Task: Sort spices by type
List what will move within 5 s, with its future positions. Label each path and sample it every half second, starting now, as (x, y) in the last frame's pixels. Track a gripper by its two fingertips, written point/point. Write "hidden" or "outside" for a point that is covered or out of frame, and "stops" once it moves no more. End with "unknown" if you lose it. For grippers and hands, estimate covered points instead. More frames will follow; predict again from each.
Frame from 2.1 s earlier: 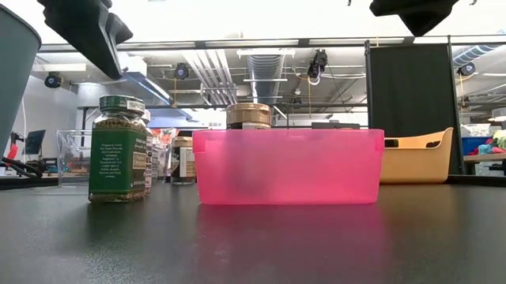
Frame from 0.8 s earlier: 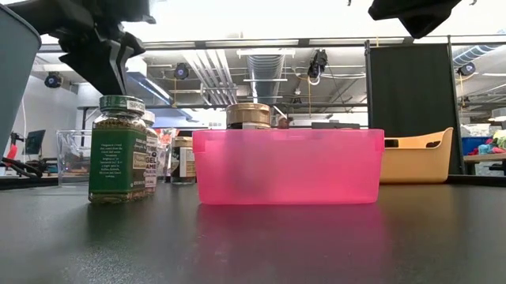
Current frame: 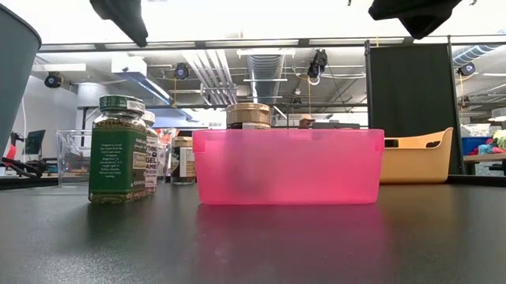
white-labelled bagel seasoning jar: (138, 153) (138, 153) (138, 153) (138, 153) (138, 153) (138, 153) (138, 153) (138, 153) (138, 154) (143, 116) (140, 74)
left gripper: (142, 47)/(147, 45) (130, 87)/(147, 76) (125, 98)/(147, 88) (121, 109)/(148, 100) (124, 119)/(151, 116) (126, 123)/(154, 120) (126, 127)/(155, 125) (127, 130)/(155, 129) (128, 132)/(155, 132) (134, 97)/(158, 99) (129, 56)/(152, 62)
right gripper: (368, 12)/(374, 19) (369, 13)/(375, 20) (373, 17)/(380, 25) (376, 21)/(383, 28) (376, 21)/(383, 28) (378, 26)/(385, 32) (379, 29)/(386, 36) stops

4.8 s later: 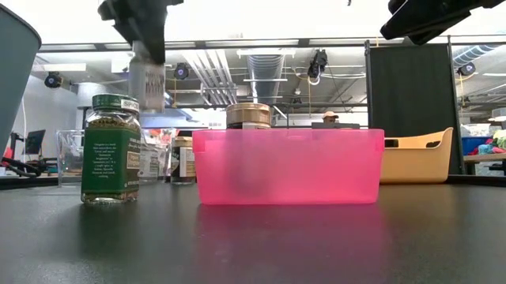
white-labelled bagel seasoning jar: (147, 77) (129, 70) (116, 100) hidden (129, 153) (132, 157) stops
left gripper: (140, 60)/(161, 64) (113, 51)/(139, 58) (107, 95)/(131, 97) (114, 114)/(139, 115) (118, 129)/(143, 129) (120, 138)/(145, 138) (121, 140)/(145, 140) (121, 143)/(145, 143) stops
right gripper: (380, 32)/(387, 39) (380, 32)/(387, 39) (380, 32)/(387, 39) (380, 32)/(387, 39) (388, 37)/(394, 44) stops

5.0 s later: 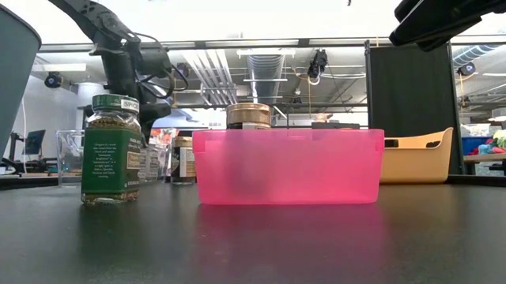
left gripper: (123, 144)/(148, 145) (122, 140)/(145, 141) (128, 133)/(147, 134) (134, 126)/(149, 127) (139, 122)/(150, 122) (140, 128)/(149, 128) (140, 133)/(148, 134) outside outside outside outside
right gripper: (389, 38)/(395, 45) (389, 39)/(395, 46) (390, 41)/(396, 48) (391, 43)/(397, 50) (391, 44)/(398, 51) (391, 45)/(397, 52) (391, 45)/(397, 52) (367, 59)/(373, 65) (329, 82)/(334, 87) (304, 104)/(308, 108) (294, 100)/(297, 103)

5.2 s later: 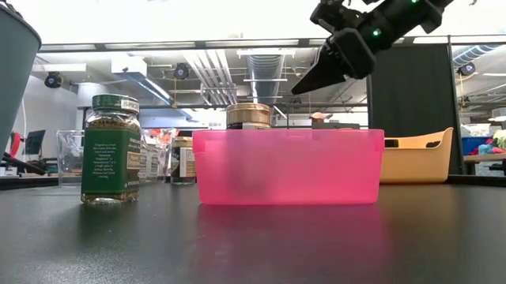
right gripper: (292, 92)/(295, 95) (293, 87)/(296, 90) (287, 74)/(291, 77) (285, 73)/(289, 76) (286, 70)/(290, 73) (287, 62)/(291, 66) (292, 50)/(296, 54) (303, 49)/(308, 53) (301, 67)/(306, 70) (290, 79)/(294, 82) (264, 85)/(268, 88)

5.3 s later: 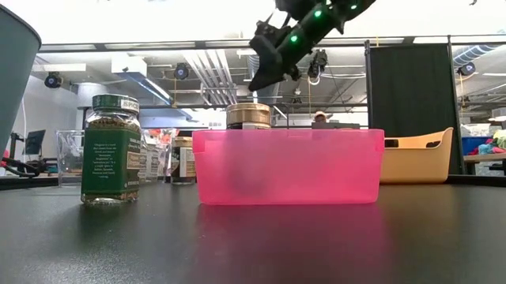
left gripper: outside (106, 31)/(110, 30) (108, 53)/(112, 50) (109, 56)/(113, 53) (109, 57)/(113, 54) (111, 55)/(115, 52) (119, 53)/(123, 49) (123, 43)/(127, 40) outside outside outside
right gripper: (248, 88)/(251, 92) (237, 85)/(241, 88) (261, 95)/(265, 98) (328, 95)/(332, 96) (383, 68)/(388, 68) (416, 42)/(422, 42) (398, 36)/(404, 37) (366, 38)/(372, 40) outside (145, 20)/(163, 38) (102, 54)/(135, 76)

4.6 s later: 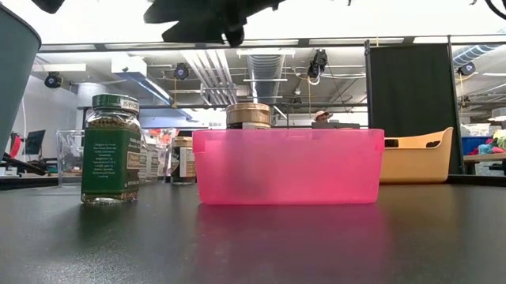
green-labelled oregano jar: (112, 149) (112, 149) (112, 149) (112, 149) (113, 149) (140, 56) hidden hidden hidden hidden hidden
right gripper: (145, 20)/(163, 38) (92, 63)/(128, 85) (89, 83)/(123, 103) (92, 109)/(123, 123) (93, 108)/(114, 118) outside outside outside outside outside outside

